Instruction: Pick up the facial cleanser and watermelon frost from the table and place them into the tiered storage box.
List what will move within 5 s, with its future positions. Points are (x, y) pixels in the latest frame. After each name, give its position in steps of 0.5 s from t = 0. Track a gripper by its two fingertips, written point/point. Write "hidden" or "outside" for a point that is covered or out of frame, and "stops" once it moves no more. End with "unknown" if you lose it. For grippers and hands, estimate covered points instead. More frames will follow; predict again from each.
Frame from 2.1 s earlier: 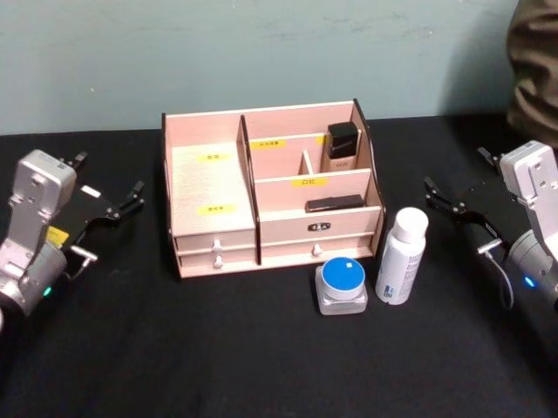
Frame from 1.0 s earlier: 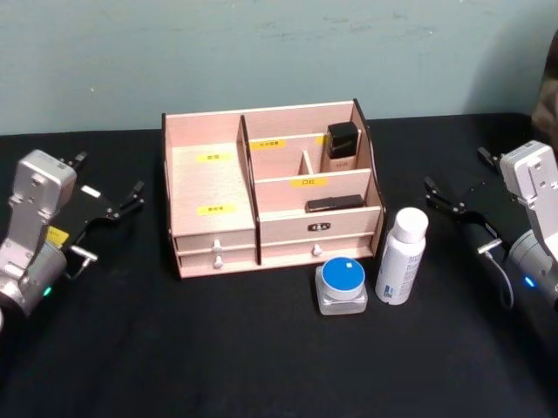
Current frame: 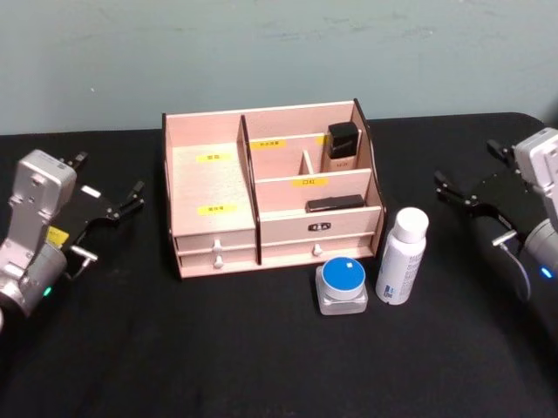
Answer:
robot's right gripper: (441, 175)/(491, 145) (452, 155)/(505, 118) (432, 183)/(482, 137) (413, 237)/(455, 192) (407, 252)/(447, 214) (395, 259)/(433, 224) (385, 260)/(421, 226) (374, 259)/(410, 225) (369, 258)/(404, 224) (369, 257)/(401, 225) (375, 250)/(395, 230)

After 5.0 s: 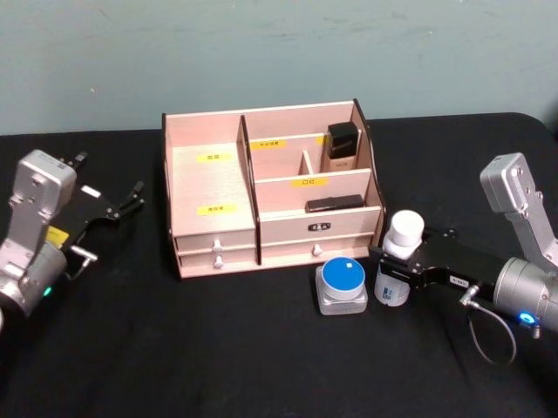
white cylindrical bottle: (398, 259) (405, 257) (395, 206) (386, 156) (324, 138) (295, 129) (286, 124) (282, 124) (281, 130) (280, 136) (280, 142)
robot's right gripper: (375, 250)/(395, 230) (381, 248)/(402, 227) (391, 214)/(414, 191) (358, 147)/(382, 123) (293, 128)/(316, 105) (269, 121)/(292, 100) (262, 110)/(285, 91) (259, 112)/(281, 94) (257, 126)/(279, 108) (256, 132)/(277, 115) (254, 134)/(278, 115)

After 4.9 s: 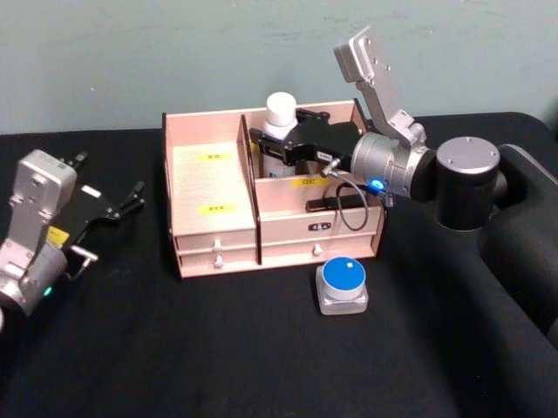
robot's right gripper: (256, 134)/(277, 116) (251, 139)/(286, 110) (268, 137)/(303, 101) (306, 164)/(344, 124) (332, 247)/(370, 207) (341, 301)/(377, 262) (336, 296)/(373, 258) (330, 296)/(366, 258) (325, 296)/(360, 259) (325, 293)/(360, 255) (326, 291)/(357, 257)

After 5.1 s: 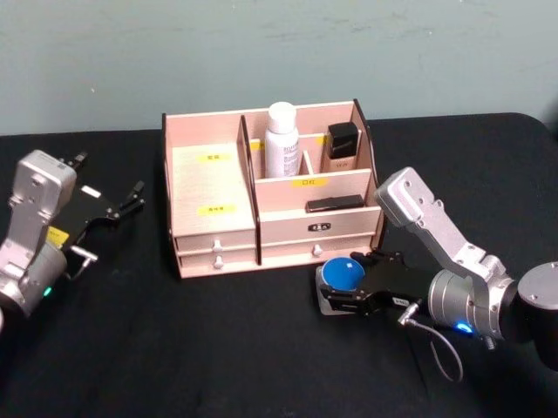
clear jar with blue lid: (342, 286) (340, 286) (330, 271) (305, 246) (250, 224) (220, 205) (215, 190) (212, 182) (213, 183) stops
robot's right gripper: (327, 290)/(356, 258) (329, 288)/(354, 260) (326, 284)/(351, 256) (292, 244)/(318, 213) (237, 230)/(264, 197) (207, 204)/(234, 173) (199, 186)/(227, 156) (200, 182)/(228, 153) (200, 182)/(227, 154) (202, 184)/(230, 157) (197, 188)/(236, 150)

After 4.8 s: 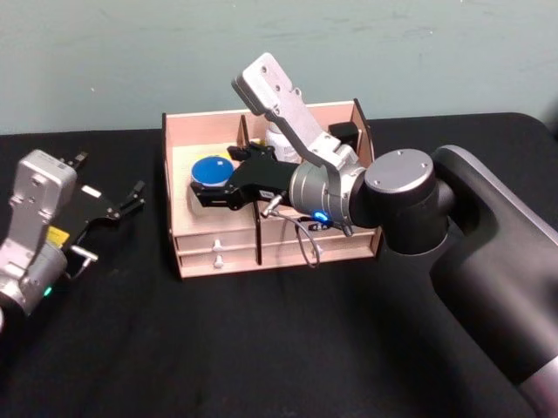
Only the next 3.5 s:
robot's right gripper: (199, 187)/(233, 153) (198, 179)/(237, 140) (252, 122)/(300, 81) (377, 85)/(433, 57) (412, 97)/(467, 73) (412, 117)/(465, 94) stops

